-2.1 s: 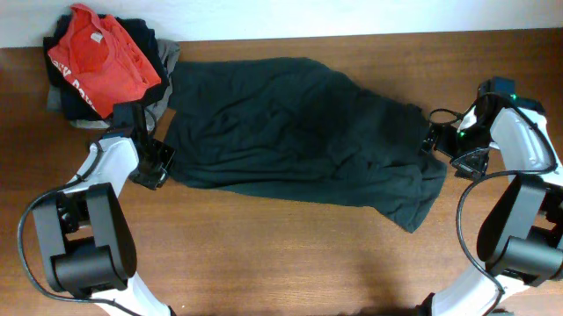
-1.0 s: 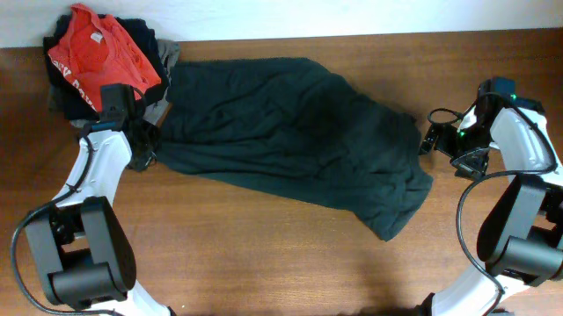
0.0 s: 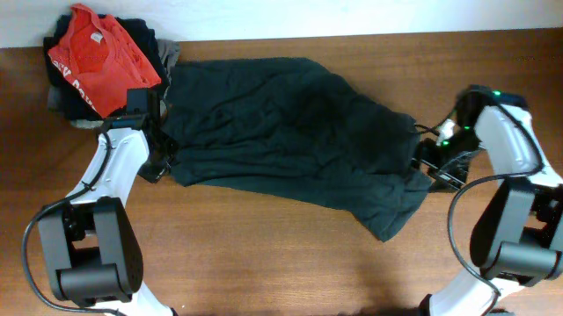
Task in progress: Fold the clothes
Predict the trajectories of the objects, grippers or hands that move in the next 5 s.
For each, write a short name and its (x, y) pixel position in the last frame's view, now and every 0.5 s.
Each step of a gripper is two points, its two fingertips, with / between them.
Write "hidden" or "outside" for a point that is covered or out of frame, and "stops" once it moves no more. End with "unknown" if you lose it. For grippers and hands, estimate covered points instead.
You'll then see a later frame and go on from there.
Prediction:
robot's left gripper: (162, 166)/(162, 166) (161, 167)/(161, 167) (161, 167)/(161, 167) (161, 180)/(161, 180) (164, 188)/(164, 188) (153, 175)/(157, 170) (153, 183)/(163, 173) (143, 161)/(165, 142) (149, 150)/(180, 134) (185, 157)/(186, 157) (197, 176)/(197, 176)
robot's right gripper: (401, 176)/(425, 190) (376, 175)/(412, 190) (384, 185)/(397, 191) (400, 181)/(400, 181) (418, 167)/(418, 168) (419, 156)/(420, 156) (423, 154)/(427, 156) (413, 150)/(438, 163) (406, 147)/(440, 164) (391, 164)/(394, 165) (390, 168)/(390, 168)

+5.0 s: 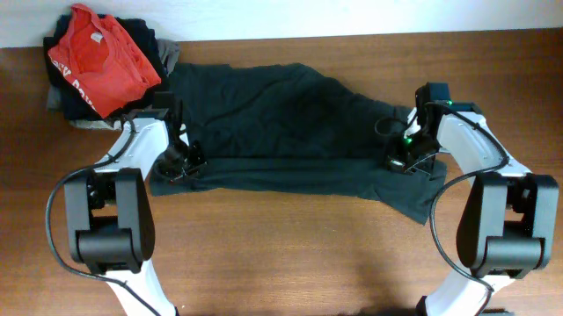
dark green T-shirt: (291, 136) (291, 136) (305, 143) (314, 148) (323, 151) stops
robot's left gripper: (197, 176)/(197, 176) (197, 180)/(197, 180) (193, 200)/(193, 200) (195, 237)/(195, 237) (192, 232)/(192, 232) (160, 142)/(197, 123) (172, 70)/(209, 58) (191, 73)/(224, 65) (192, 84)/(225, 78) (198, 82)/(226, 78) (215, 83)/(215, 83)
robot's right gripper: (390, 168)/(390, 168) (389, 176)/(389, 176) (411, 183)/(411, 184) (424, 188)/(424, 188) (446, 191)/(446, 191) (444, 138)/(479, 159) (429, 93)/(467, 108) (419, 98)/(457, 112) (418, 104)/(456, 118) (417, 107)/(455, 121) (422, 75)/(460, 87)

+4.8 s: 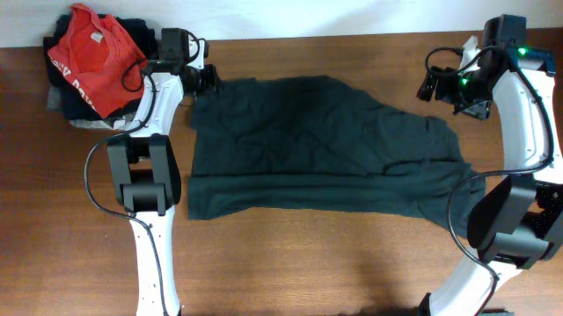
robot's left gripper: (209, 83)/(220, 81) (216, 86)/(216, 86) (216, 86)/(216, 86) (216, 88)/(216, 88) (216, 93)/(216, 93) (212, 97)/(212, 97) (205, 114)/(205, 114) (187, 124)/(187, 124) stops
robot's right gripper: (419, 93)/(457, 106) (413, 71)/(447, 82) (392, 90)/(421, 102) (369, 102)/(396, 112) (387, 116)/(387, 116) (405, 111)/(405, 111) (413, 141)/(414, 141) (394, 118)/(431, 128) (393, 95)/(428, 104) (382, 106)/(406, 115) (395, 111)/(395, 111)

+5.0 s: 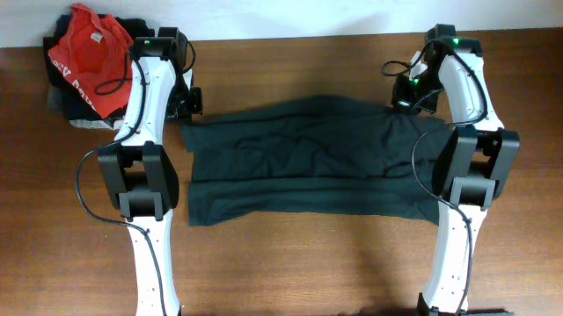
dark green T-shirt: (326, 162) (326, 163) (326, 163) (325, 165) (328, 167) (329, 168) (329, 168) (331, 170) (335, 177) (337, 185) (339, 185)
robot's left gripper: (187, 123)/(187, 123) (181, 124)/(181, 124) (181, 124)/(181, 124) (185, 117)/(185, 117) (197, 156)/(197, 156) (214, 157)/(214, 157) (217, 157)/(217, 157) (217, 157)/(217, 157) (196, 155)/(196, 155) (185, 180)/(196, 179) (188, 163)/(212, 161)
robot's right gripper: (395, 111)/(395, 111) (411, 117)/(411, 117) (413, 119)/(413, 119) (427, 135)/(430, 136) (403, 134)/(443, 144) (394, 89)/(431, 97) (371, 107)/(399, 115) (392, 112)/(392, 112) (427, 141)/(427, 141) (422, 183)/(443, 187) (432, 163)/(451, 169)

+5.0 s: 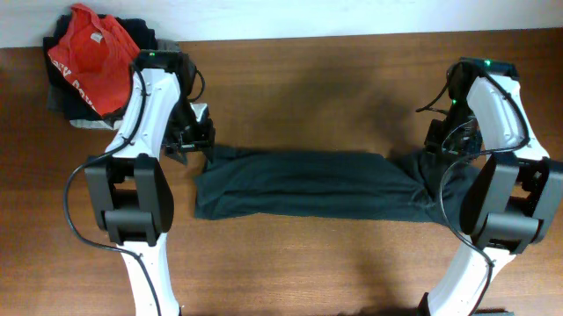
dark green T-shirt: (339, 185) (341, 186) (347, 187) (344, 186) (341, 186) (340, 186) (337, 186) (333, 186) (329, 187) (325, 188) (311, 188)
robot's left gripper: (188, 163)/(212, 161) (216, 169)/(218, 169) (186, 169)/(186, 169) (238, 150)/(249, 151) (277, 144)/(278, 144) (269, 167)/(269, 167) (259, 180)/(259, 180) (250, 172)/(250, 172) (250, 179)/(250, 179) (218, 171)/(218, 171) (197, 169)/(197, 169)
robot's right gripper: (432, 163)/(451, 169) (477, 180)/(478, 180) (486, 184)/(503, 192) (449, 164)/(451, 165) (397, 144)/(397, 144) (393, 154)/(394, 155) (393, 153)/(395, 153) (392, 164)/(392, 164) (401, 183)/(403, 184) (403, 174)/(405, 175) (405, 168)/(405, 168)

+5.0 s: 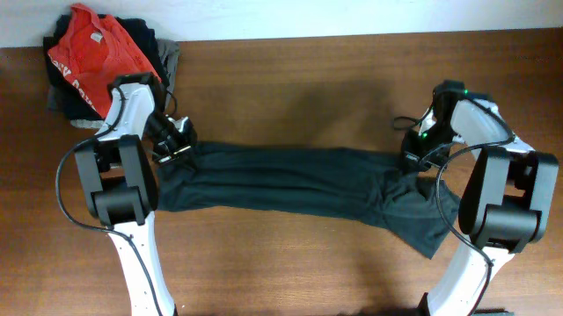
dark green T-shirt: (311, 188) (309, 188) (307, 187) (306, 185) (306, 175) (309, 165) stops
robot's left gripper: (197, 169)/(197, 169) (192, 170)/(192, 170) (192, 170)/(192, 170) (192, 170)/(192, 170) (195, 164)/(195, 164) (204, 153)/(204, 153) (173, 130)/(174, 130) (126, 124)/(168, 111) (108, 127)/(151, 113) (107, 125)/(151, 112) (107, 122)/(150, 109)
robot's right gripper: (405, 168)/(405, 168) (423, 149)/(423, 149) (381, 190)/(381, 190) (401, 211)/(401, 212) (415, 195)/(416, 196) (434, 156)/(436, 158) (458, 112)/(483, 134) (437, 112)/(471, 137) (416, 111)/(452, 133) stops

